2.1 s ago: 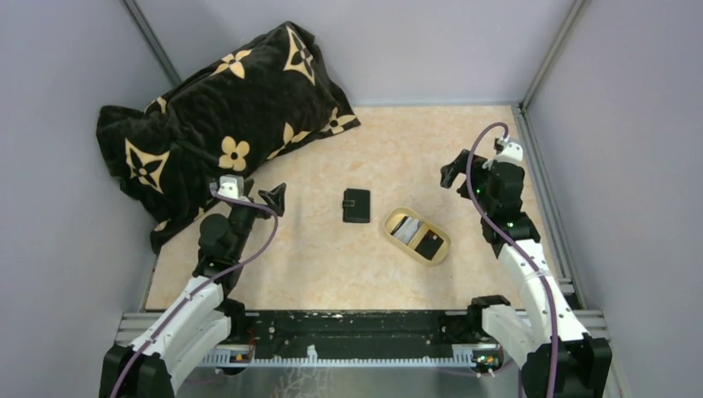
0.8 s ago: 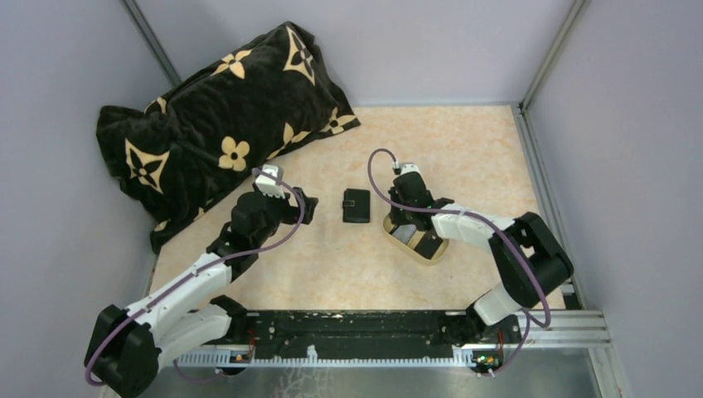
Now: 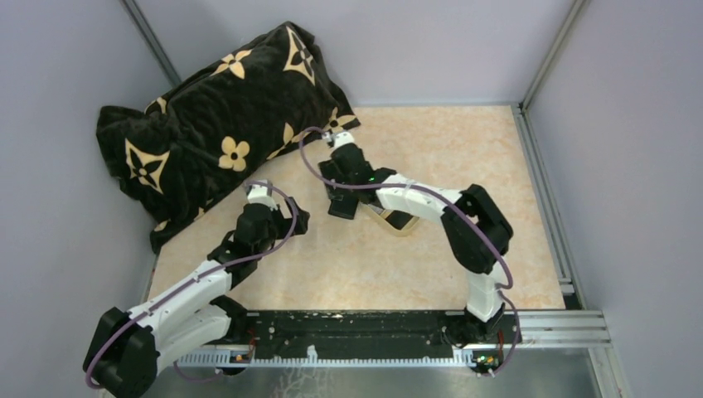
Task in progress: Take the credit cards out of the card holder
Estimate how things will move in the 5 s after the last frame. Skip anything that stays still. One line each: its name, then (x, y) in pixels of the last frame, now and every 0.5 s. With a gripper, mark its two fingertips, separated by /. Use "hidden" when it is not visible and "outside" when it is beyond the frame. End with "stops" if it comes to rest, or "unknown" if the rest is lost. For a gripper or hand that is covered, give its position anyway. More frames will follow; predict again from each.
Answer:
black card holder: (345, 202) (345, 202) (333, 209) (310, 225) (317, 230) (328, 221) hidden hidden (346, 241) (339, 240) (330, 240)
robot's left gripper: (279, 217)/(307, 213) (267, 215)/(295, 209) (265, 217)/(293, 211) (260, 216)/(287, 208) (264, 219)/(291, 210) (269, 221)/(295, 213) (250, 232)/(270, 219) (244, 237)/(262, 222) (244, 237)/(263, 222) (261, 239)/(282, 227) (263, 239)/(283, 228)
robot's right gripper: (330, 186)/(351, 178) (328, 202)/(346, 194) (335, 199)/(335, 199) (300, 222)/(300, 222) (317, 218)/(318, 218) (335, 220)/(352, 218) (292, 222)/(315, 211) (321, 228)/(321, 228) (326, 237)/(349, 228) (341, 244)/(370, 240) (341, 233)/(342, 233)

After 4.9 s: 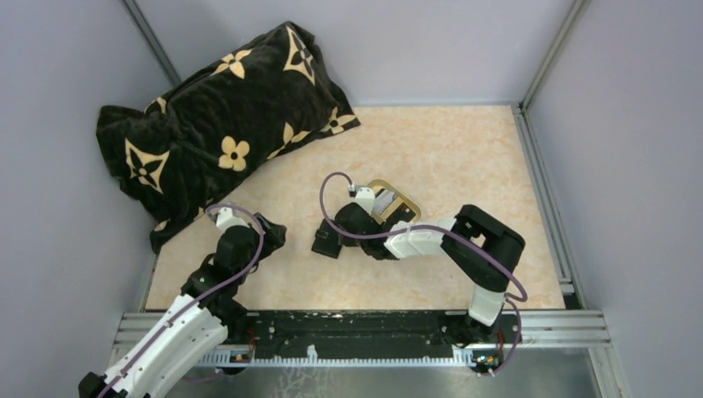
black card holder: (330, 240) (334, 241) (339, 241) (326, 241) (317, 240) (345, 233) hidden (351, 240) stops
robot's left gripper: (263, 239)/(283, 227) (263, 241)/(283, 230) (262, 239)/(283, 229) (259, 238)/(280, 228) (257, 241)/(278, 230) (258, 241)/(280, 231) (257, 239)/(278, 229) (269, 234)/(286, 228) (324, 235)/(327, 235) (336, 230)/(338, 230) (339, 232)/(339, 232)
robot's right gripper: (341, 234)/(346, 234) (346, 229)/(346, 229) (338, 211)/(363, 206) (314, 240)/(343, 233) (313, 234)/(314, 234) (351, 219)/(352, 219) (352, 232)/(361, 225) (341, 237)/(358, 229) (365, 234)/(365, 234) (357, 237)/(357, 237) (350, 236)/(364, 232)

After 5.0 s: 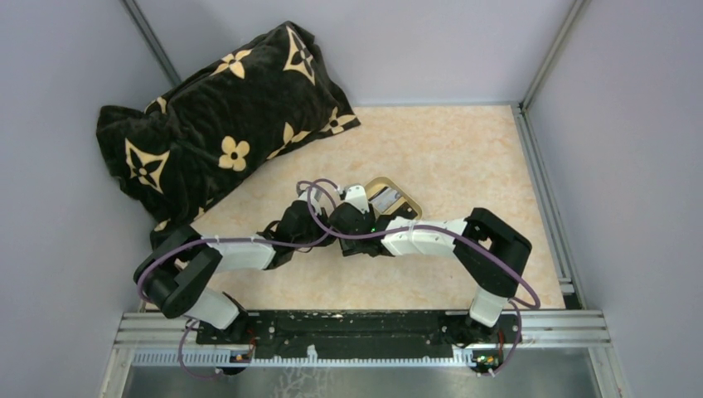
robot's left gripper: (339, 232)/(339, 232) (337, 231)/(338, 231) (335, 233)/(335, 233) (337, 226)/(342, 225) (342, 239)/(342, 239) (341, 241)/(341, 241) (340, 241)/(340, 241) (338, 238)/(340, 238) (333, 242)/(337, 241) (333, 248)/(333, 248) (344, 254)/(344, 254)
robot's right gripper: (349, 236)/(364, 231) (353, 229)/(363, 226) (358, 226)/(358, 226) (362, 237)/(363, 237) (355, 242)/(367, 237) (348, 248)/(359, 242) (353, 241)/(353, 241) (362, 238)/(369, 235) (368, 259)/(368, 259) (362, 258)/(362, 258) (352, 241)/(364, 234)

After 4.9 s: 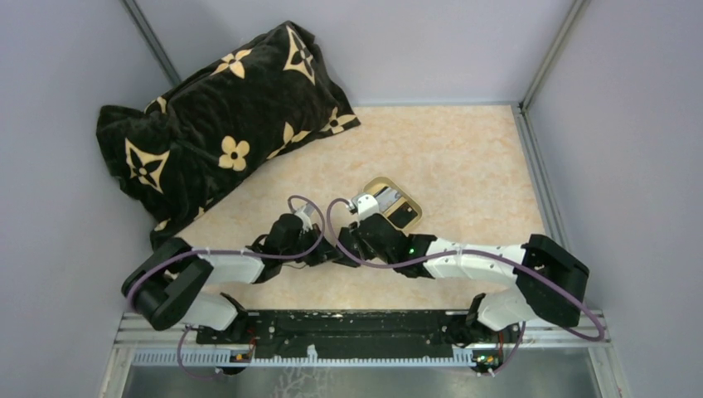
black card holder: (349, 248) (350, 248) (350, 247) (354, 251) (358, 253) (362, 256) (365, 258) (372, 259) (381, 263) (376, 261) (358, 259)
robot's left gripper: (342, 255)/(342, 255) (346, 254)/(346, 254) (346, 253)/(346, 253) (344, 253)/(344, 253) (347, 253)/(347, 253) (337, 243)/(345, 239) (328, 235)/(337, 232) (333, 235)/(342, 232) (337, 232)/(345, 229) (336, 232)/(344, 229) (337, 237)/(337, 237)
robot's right gripper: (357, 241)/(362, 238) (354, 248)/(367, 238) (358, 243)/(358, 243) (358, 246)/(358, 246) (362, 255)/(362, 255) (362, 237)/(362, 237) (372, 243)/(372, 243) (396, 252)/(396, 252) (416, 263)/(416, 263) (408, 259)/(408, 259) (387, 248)/(387, 248)

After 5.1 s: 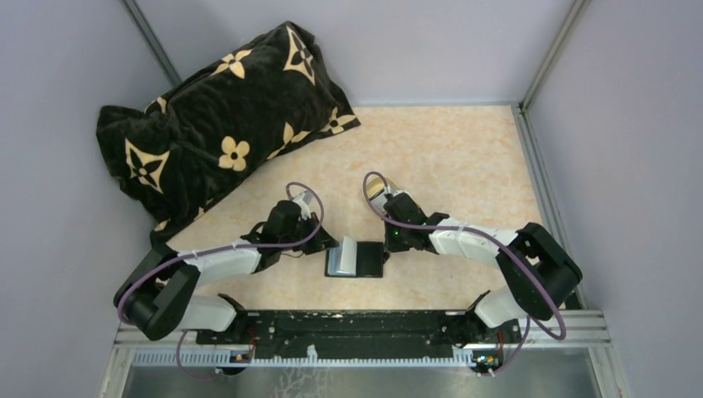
robot's left gripper: (337, 243)/(337, 243) (338, 252)/(338, 252) (356, 255)/(356, 255) (366, 252)/(366, 252) (358, 242)/(358, 242) (337, 249)/(343, 249) (335, 252)/(340, 252) (338, 251)/(343, 251) (336, 251)/(350, 250) (338, 252)/(351, 251) (345, 252)/(356, 251)
robot's right gripper: (385, 247)/(385, 247) (384, 246)/(384, 246) (383, 247)/(383, 247) (383, 236)/(383, 236) (373, 252)/(373, 252) stops

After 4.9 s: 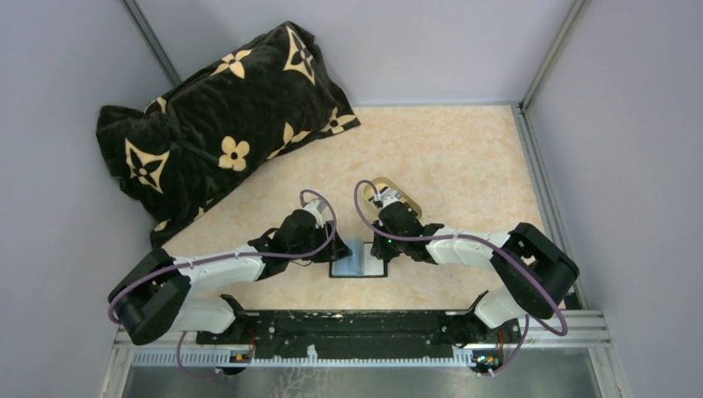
robot's left gripper: (340, 253)/(351, 252) (356, 253)/(368, 252) (364, 253)/(378, 253) (373, 259)/(384, 260) (366, 256)/(380, 259) (342, 250)/(358, 251) (339, 251)/(355, 252) (340, 255)/(355, 255) (346, 256)/(361, 257) (357, 253)/(369, 253) (355, 250)/(368, 250)
robot's right gripper: (372, 253)/(372, 253) (380, 239)/(380, 239) (376, 245)/(376, 245) (373, 244)/(373, 244) (375, 257)/(375, 257) stops

